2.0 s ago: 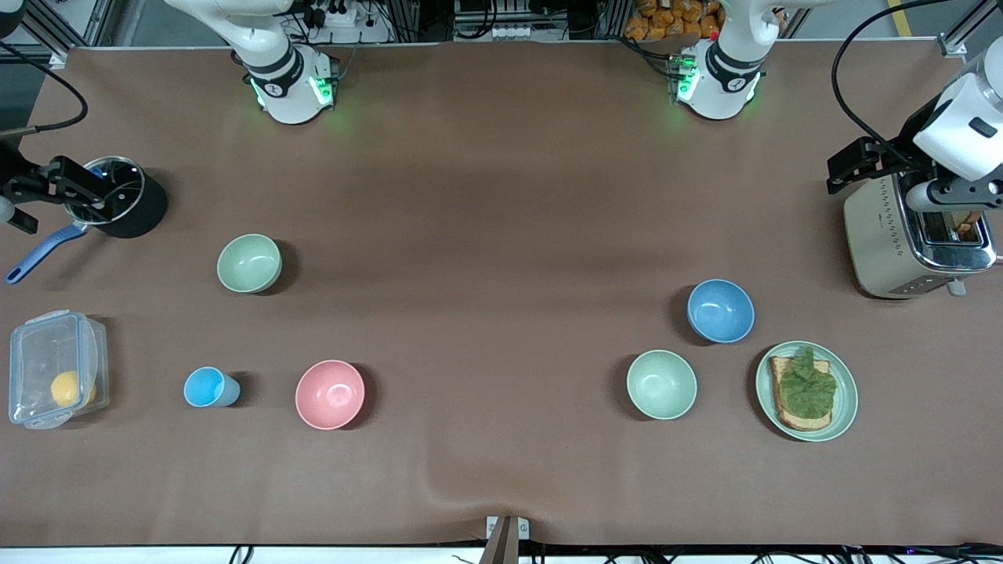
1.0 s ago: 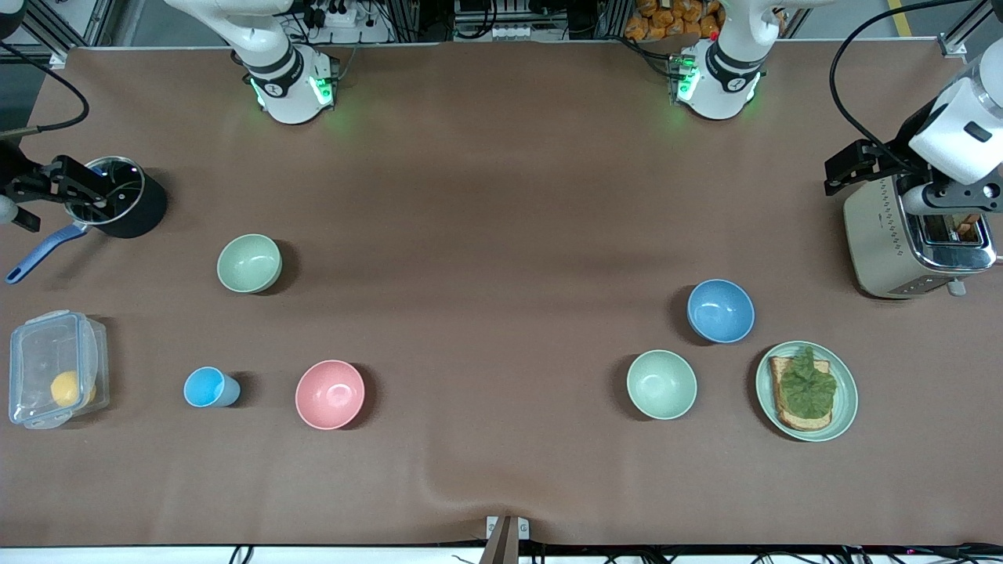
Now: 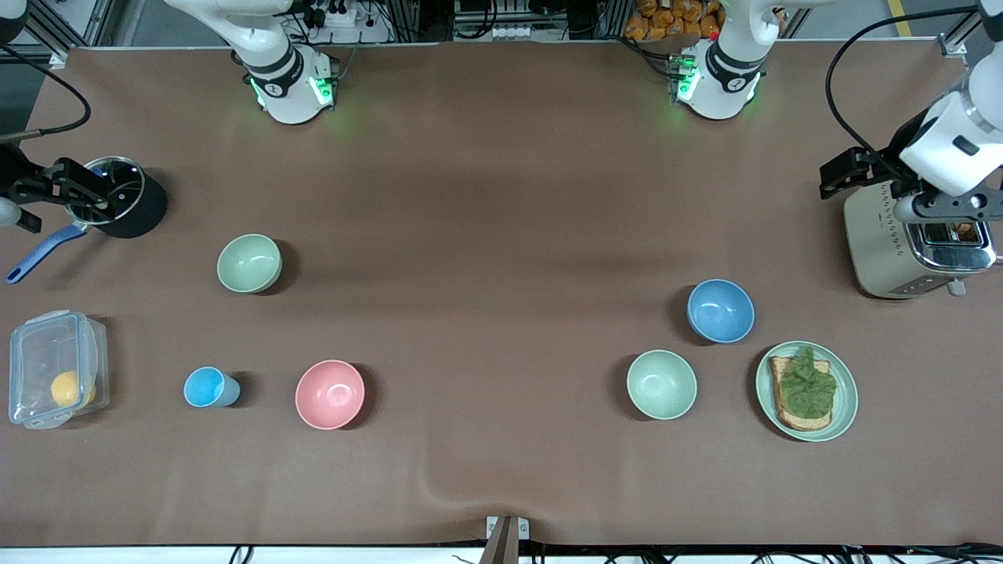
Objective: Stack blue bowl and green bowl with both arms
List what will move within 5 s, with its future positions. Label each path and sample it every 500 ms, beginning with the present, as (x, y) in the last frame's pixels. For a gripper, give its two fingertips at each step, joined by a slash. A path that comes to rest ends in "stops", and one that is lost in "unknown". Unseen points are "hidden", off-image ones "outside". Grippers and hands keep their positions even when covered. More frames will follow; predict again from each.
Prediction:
green bowl: (249, 263) (249, 263) (249, 263) (249, 263) (249, 263) (249, 263) (260, 262) (276, 260) (352, 246) (431, 232) (499, 226)
robot's left gripper: (824, 194)/(889, 193) (811, 208)/(872, 207) (801, 215)/(860, 214) (788, 230)/(845, 229) (776, 246)/(831, 245) (759, 264)/(810, 263) (747, 287)/(796, 287) (738, 303)/(785, 303) (726, 309)/(769, 308) (725, 320)/(753, 319) (736, 322)/(741, 322)
robot's right gripper: (43, 226)/(111, 215) (45, 226)/(112, 216) (88, 249)/(145, 240) (127, 269)/(177, 262) (182, 271)/(223, 267) (209, 271)/(243, 267) (230, 272)/(245, 270) (249, 264)/(252, 264) (295, 259)/(297, 260) (404, 229)/(406, 229) (480, 214)/(482, 215)

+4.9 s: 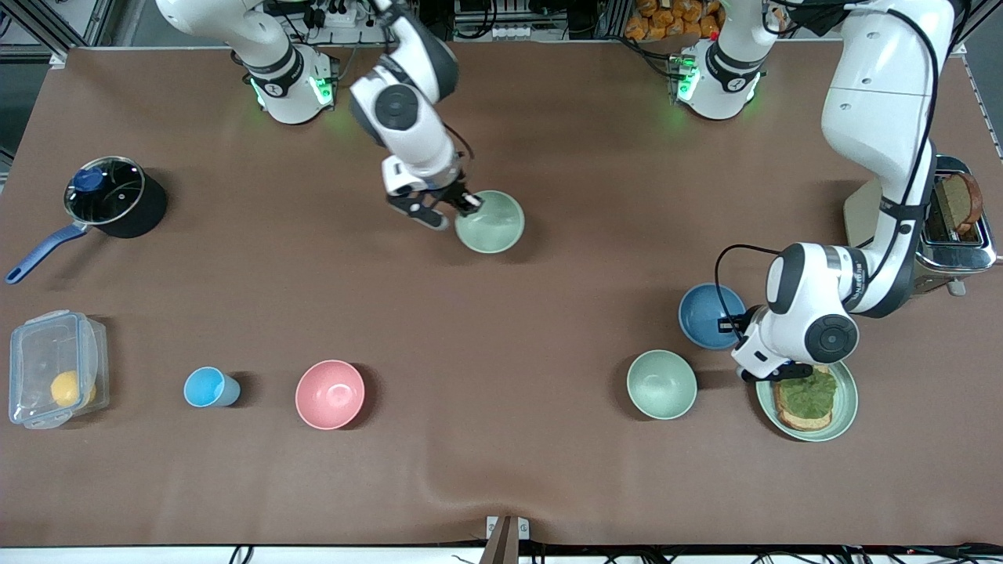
green bowl: (489, 221) (525, 238) (531, 243) stops
blue bowl: (712, 315) (718, 319) (703, 308) (665, 291) (625, 273) (585, 258) (545, 240) (535, 238) (531, 241) stops
robot's left gripper: (732, 320)/(740, 320) (746, 317)/(749, 317) (734, 302)/(737, 301) (693, 287)/(696, 287) (647, 264)/(649, 264) (611, 249)/(613, 248) (565, 230)/(568, 229) (560, 227)/(563, 226) (557, 232)/(559, 231) (552, 234)/(554, 233) (547, 239)/(567, 231)
robot's right gripper: (463, 213)/(465, 214) (503, 226)/(505, 227) (506, 228)/(513, 233) (487, 220)/(514, 242) (465, 227)/(486, 260) (468, 246)/(479, 282) (485, 244)/(493, 280) stops

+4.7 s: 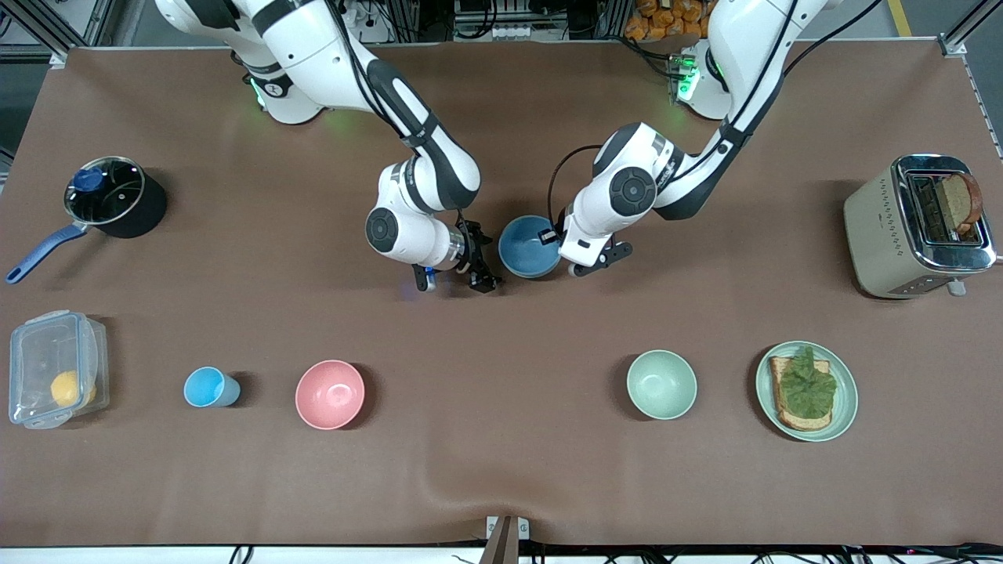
robot's left gripper: (551, 236)/(557, 233) (545, 236)/(576, 223) (604, 278)/(647, 257) (709, 309)/(756, 289) (756, 275)/(812, 261) (776, 229)/(836, 217) (801, 211)/(864, 204) (821, 195)/(885, 191) (873, 172)/(940, 171) (865, 175)/(932, 174) (858, 180)/(923, 180)
robot's right gripper: (489, 243)/(498, 279) (489, 241)/(498, 278) (452, 238)/(464, 277) (402, 236)/(417, 275) (310, 233)/(335, 270) (241, 235)/(276, 266) (128, 246)/(174, 267) (89, 222)/(140, 234) (40, 188)/(94, 199) (47, 191)/(102, 201) (37, 190)/(91, 202)

